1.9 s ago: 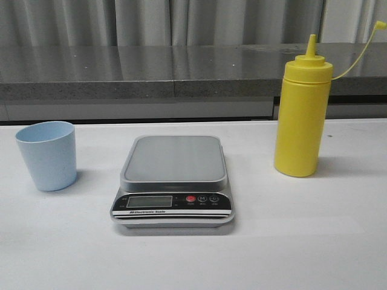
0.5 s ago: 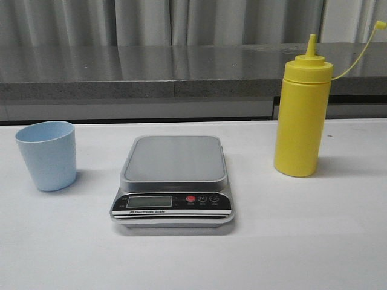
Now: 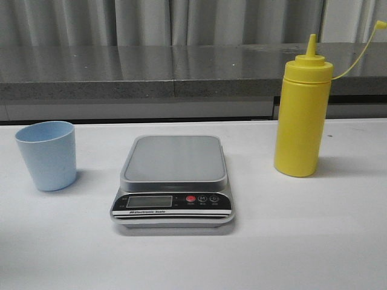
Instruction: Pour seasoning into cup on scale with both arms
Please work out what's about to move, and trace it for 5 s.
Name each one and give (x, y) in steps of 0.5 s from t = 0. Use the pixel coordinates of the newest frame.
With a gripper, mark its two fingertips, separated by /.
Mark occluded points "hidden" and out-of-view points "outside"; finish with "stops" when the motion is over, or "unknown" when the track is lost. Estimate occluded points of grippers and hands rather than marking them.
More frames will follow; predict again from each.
light blue cup: (48, 155) (48, 155) (53, 140) (58, 125) (77, 113) (149, 118) (167, 125) (170, 129) stops
robot's left gripper: outside outside (1, 136)/(33, 134) (21, 145)/(25, 145) (49, 84)/(51, 84) (140, 92)/(142, 92) (146, 115)/(159, 117) (145, 81)/(168, 81) (116, 49)/(118, 49) outside outside

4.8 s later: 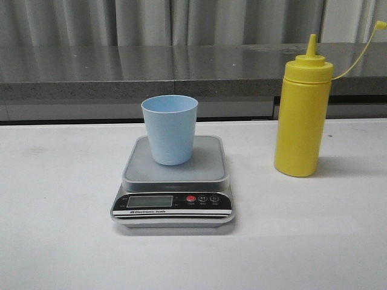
yellow squeeze bottle: (303, 114) (303, 114) (303, 114) (303, 114) (303, 114) (303, 114) (303, 114) (303, 114) (302, 114) (298, 106) (293, 95)
robot's right gripper: outside outside outside outside outside (374, 80)/outside (319, 104)/(364, 103) (287, 112)/(327, 114) (272, 114)/(308, 114) (274, 116)/(304, 116) (267, 106)/(296, 95)

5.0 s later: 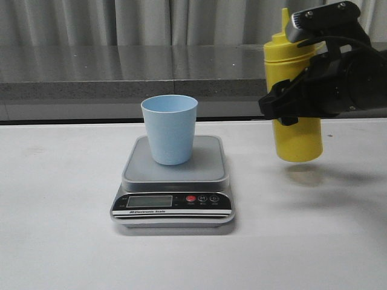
yellow squeeze bottle: (293, 95) (289, 97) (286, 98) (285, 78) (269, 60) (261, 66) (264, 62) (259, 51) (260, 48) (294, 31) (303, 58)
robot's right gripper: (267, 106)/(296, 95) (239, 114)/(259, 92) (267, 120)/(277, 91) (275, 99)/(275, 67) (261, 76)/(252, 42) (263, 87)/(249, 56) (263, 78)/(247, 47) (258, 65)/(239, 34) (241, 64)/(249, 27) (266, 40)/(293, 19) (292, 60)/(321, 49)

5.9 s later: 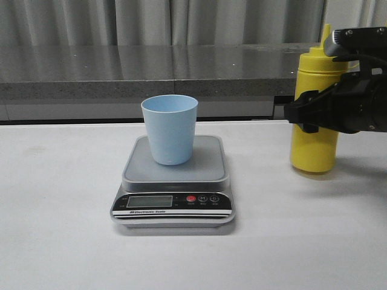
yellow squeeze bottle: (318, 107) (316, 112) (316, 115) stops
robot's right gripper: (292, 112)/(320, 108) (288, 116)/(322, 112) (292, 111)/(329, 107) (324, 103)/(365, 103) outside outside outside stops

